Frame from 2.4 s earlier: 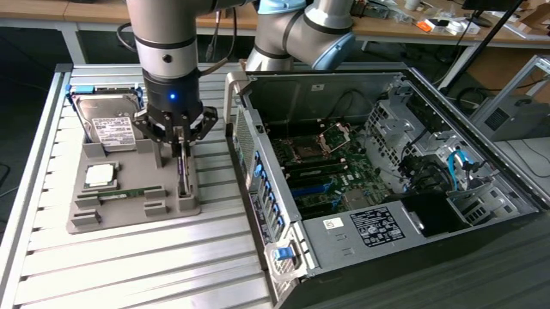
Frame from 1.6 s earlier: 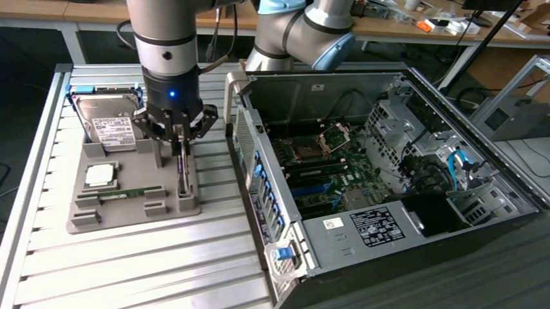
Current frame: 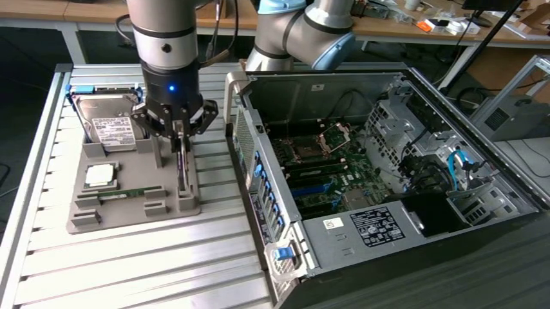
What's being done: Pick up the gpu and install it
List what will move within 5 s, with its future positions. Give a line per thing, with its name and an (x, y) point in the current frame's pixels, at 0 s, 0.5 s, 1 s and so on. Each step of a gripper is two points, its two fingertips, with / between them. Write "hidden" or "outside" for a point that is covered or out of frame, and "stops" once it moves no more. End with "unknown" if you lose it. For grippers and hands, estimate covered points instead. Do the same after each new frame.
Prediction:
graphics card: (182, 160) (182, 158) (182, 157) (182, 156) (182, 155) (181, 153) (181, 151) (181, 149) (181, 148) stops
gripper: (186, 146)/(176, 147) (186, 145)/(176, 146) (186, 144)/(176, 145) (186, 143)/(176, 144) (186, 141)/(176, 142) (185, 140)/(175, 141) (185, 138)/(175, 139) (185, 137)/(175, 138) (185, 136)/(175, 137) stops

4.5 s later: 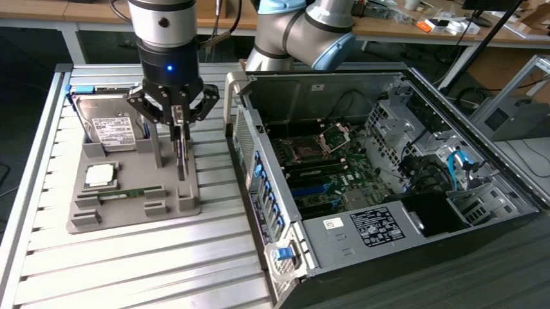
graphics card: (181, 147) (181, 145) (180, 143) (180, 141) (180, 139) (180, 137) (180, 135) (180, 133) (180, 132) stops
gripper: (185, 134)/(175, 135) (185, 132)/(175, 133) (185, 131)/(174, 132) (185, 129)/(174, 130) (185, 127)/(174, 128) (185, 125)/(174, 126) (184, 123)/(174, 124) (184, 122)/(174, 122) (184, 120)/(173, 121) stops

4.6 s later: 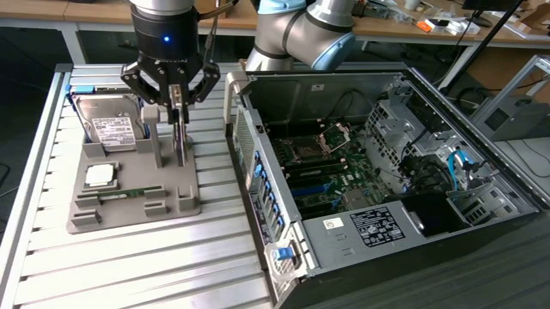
graphics card: (180, 130) (179, 127) (179, 125) (179, 123) (179, 120) (179, 118) (178, 116) (178, 113) (178, 111) stops
gripper: (184, 118)/(173, 119) (184, 116)/(173, 117) (184, 114)/(173, 115) (184, 112)/(172, 112) (183, 109)/(172, 110) (183, 106)/(172, 107) (183, 104)/(172, 105) (183, 102)/(171, 102) (183, 99)/(171, 99) (183, 96)/(171, 96) (182, 92)/(170, 92)

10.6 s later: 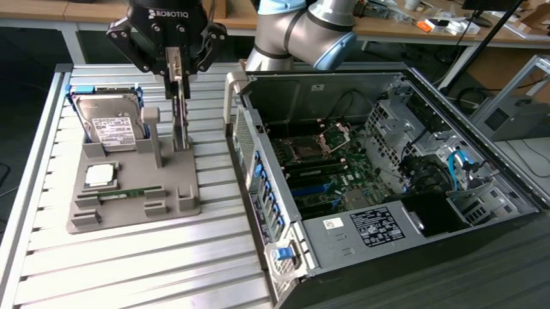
graphics card: (179, 104) (178, 100) (178, 98) (178, 97) (179, 97) (181, 97) (184, 97) (188, 96) (193, 96) (198, 96) (203, 95)
gripper: (185, 93)/(172, 93) (185, 90)/(172, 90) (184, 86)/(171, 87) (184, 86)/(171, 86) (185, 86)/(172, 86) (187, 86)/(174, 86) (190, 86)/(177, 86) (194, 86)/(181, 86) (199, 86)/(186, 86) (204, 86)/(191, 86) (209, 85)/(196, 86)

